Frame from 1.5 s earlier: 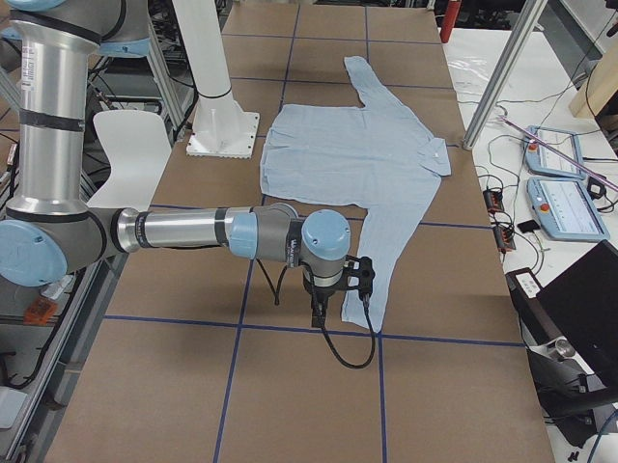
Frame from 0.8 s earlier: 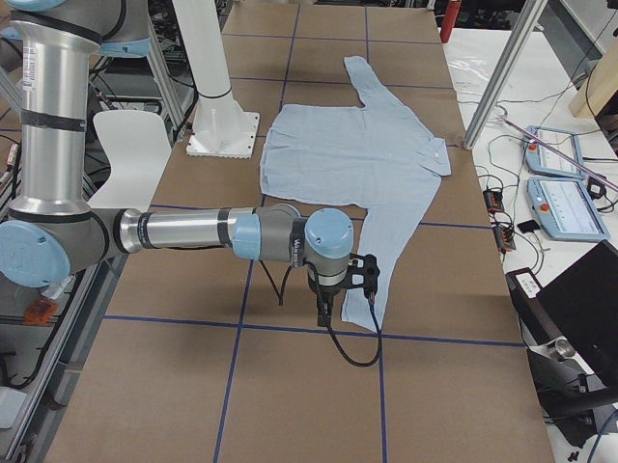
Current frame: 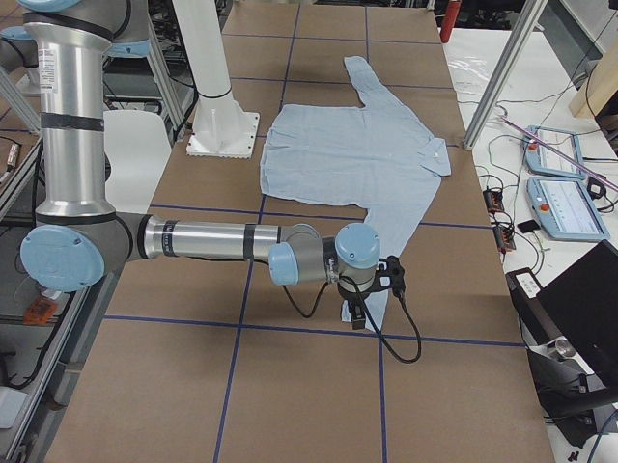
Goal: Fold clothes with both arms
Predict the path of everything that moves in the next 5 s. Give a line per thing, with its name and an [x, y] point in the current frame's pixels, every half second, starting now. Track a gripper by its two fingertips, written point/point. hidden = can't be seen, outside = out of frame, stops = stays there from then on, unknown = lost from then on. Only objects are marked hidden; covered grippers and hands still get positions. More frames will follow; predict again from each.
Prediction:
light blue shirt: [361, 172] [361, 172] [361, 172] [361, 172] [361, 172] [361, 172] [361, 171] [361, 171] [361, 167] [360, 162] [358, 158]
robot's right gripper: [350, 287]/[355, 320] [358, 289]/[363, 320] [359, 297]/[364, 327] [358, 301]/[362, 328] [357, 307]/[359, 327] [357, 314]/[359, 330] [358, 319]/[359, 325] [361, 316]/[361, 316] [368, 279]/[368, 279] [394, 207]/[394, 207] [397, 139]/[397, 139]

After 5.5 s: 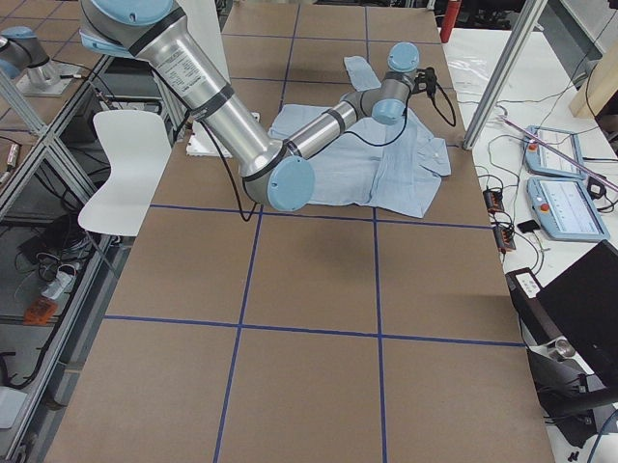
robot's left gripper: outside/[357, 3] outside/[356, 3] outside/[356, 3] outside/[357, 3] outside/[357, 4] [363, 1]/[360, 8] [360, 21]/[357, 28] [354, 45]/[351, 52] [357, 51]/[354, 58] [358, 54]/[356, 59] [357, 56]/[355, 60]
robot's right gripper: [398, 109]/[398, 109] [393, 104]/[393, 104] [387, 110]/[387, 110] [381, 113]/[381, 114] [376, 99]/[378, 114] [376, 99]/[379, 115] [375, 120]/[379, 137] [374, 138]/[380, 156] [373, 142]/[380, 161] stops

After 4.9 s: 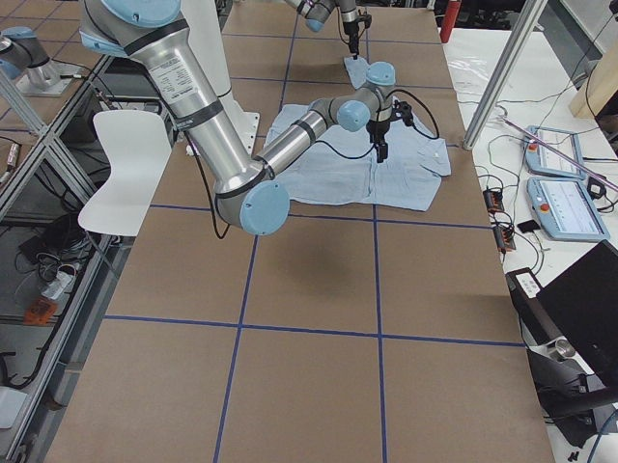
robot's left gripper: [357, 55]/[355, 60] [356, 57]/[354, 61] [355, 59]/[354, 61] [355, 58]/[355, 58] [366, 54]/[366, 54] [379, 59]/[379, 60] [385, 73]/[385, 73] [375, 101]/[375, 101] [371, 136]/[371, 136] [366, 155]/[366, 155] [363, 152]/[365, 156]
robot's right gripper: [373, 144]/[380, 162] [373, 145]/[380, 163] [372, 146]/[379, 164] [373, 146]/[380, 165] [371, 161]/[378, 180] [363, 196]/[371, 217] [357, 222]/[364, 246] [358, 225]/[364, 250] [358, 228]/[364, 253] [359, 226]/[365, 251] [358, 221]/[364, 247]

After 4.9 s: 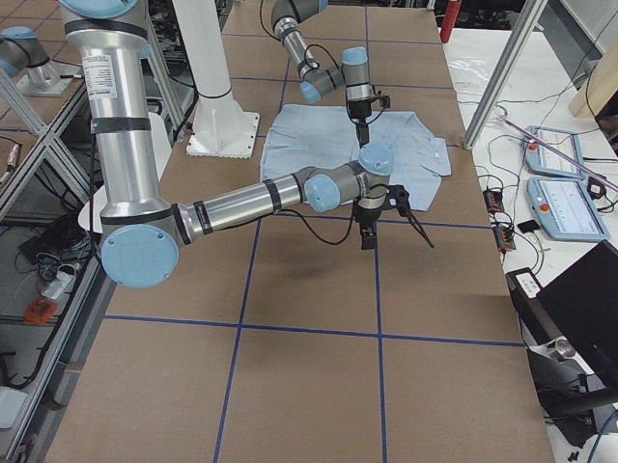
robot's left gripper: [364, 154]/[365, 157] [360, 139]/[363, 143] [349, 111]/[349, 116] [338, 83]/[336, 89] [335, 78]/[333, 84] [335, 78]/[333, 84] [335, 77]/[332, 84] [335, 77]/[332, 84] [335, 78]/[332, 84] [334, 79]/[332, 85] [318, 86]/[318, 94]
robot's right gripper: [359, 222]/[365, 248] [354, 208]/[357, 234] [333, 198]/[333, 222] [309, 187]/[307, 209] [283, 179]/[280, 199] [274, 183]/[271, 201] [272, 186]/[270, 198] [272, 190]/[270, 199] [271, 193]/[270, 198] [273, 191]/[273, 191] [278, 185]/[278, 185]

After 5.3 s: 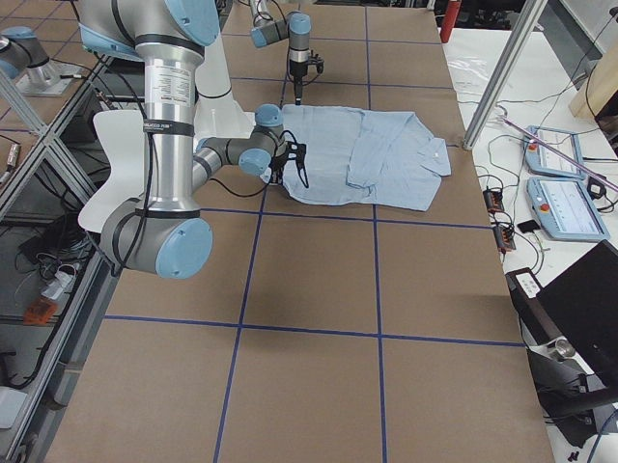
light blue shirt: [356, 157] [357, 157] [358, 157] [358, 157] [359, 157] [360, 156] [362, 156] [365, 156] [373, 156] [380, 155] [387, 154]
robot's left gripper: [298, 97]/[298, 106] [288, 103]/[289, 111] [290, 105]/[291, 113] [290, 108]/[291, 112] [292, 107]/[292, 107] [290, 100]/[290, 100] [292, 99]/[292, 99] [298, 97]/[298, 97] [321, 85]/[321, 85] [349, 80]/[349, 80] [374, 83]/[374, 83]
robot's right gripper: [280, 183]/[280, 183] [283, 182]/[283, 183] [285, 183]/[285, 184] [285, 184]/[285, 184] [287, 183]/[287, 183] [291, 181]/[291, 181] [296, 180]/[296, 180] [301, 179]/[301, 179] [322, 170]/[322, 171] [350, 163]/[350, 163] [372, 162]/[372, 162]

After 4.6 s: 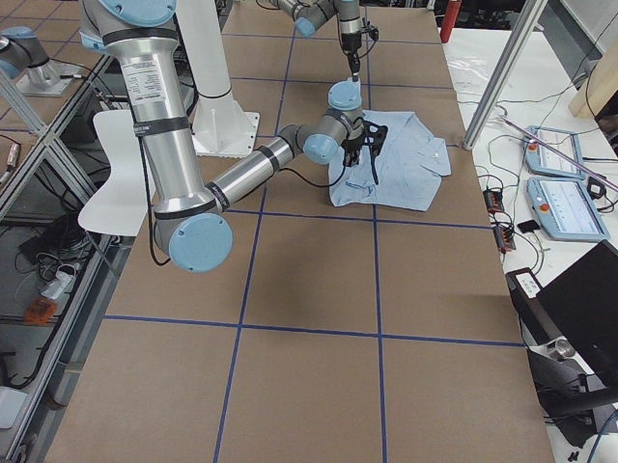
light blue shirt: [382, 155] [389, 154] [394, 154] [395, 156] [395, 157] [395, 159] [395, 159] [395, 159] [392, 161] [385, 166] [381, 169]
robot's left gripper: [355, 82]/[355, 82] [383, 83]/[383, 83] [401, 88]/[401, 88] [402, 93]/[402, 93] [401, 94]/[402, 95] [399, 89]/[404, 95] [398, 85]/[404, 92] [396, 84]/[402, 91] [395, 84]/[402, 90] [395, 83]/[401, 90] [390, 81]/[397, 86]
robot's right gripper: [356, 163]/[356, 163] [380, 163]/[380, 163] [406, 171]/[406, 171] [422, 169]/[422, 170] [423, 177]/[423, 177] [417, 176]/[413, 192] [383, 182]/[380, 203] [366, 189]/[363, 210] [362, 195]/[361, 200] [355, 198]/[355, 198] [303, 195]/[303, 196]

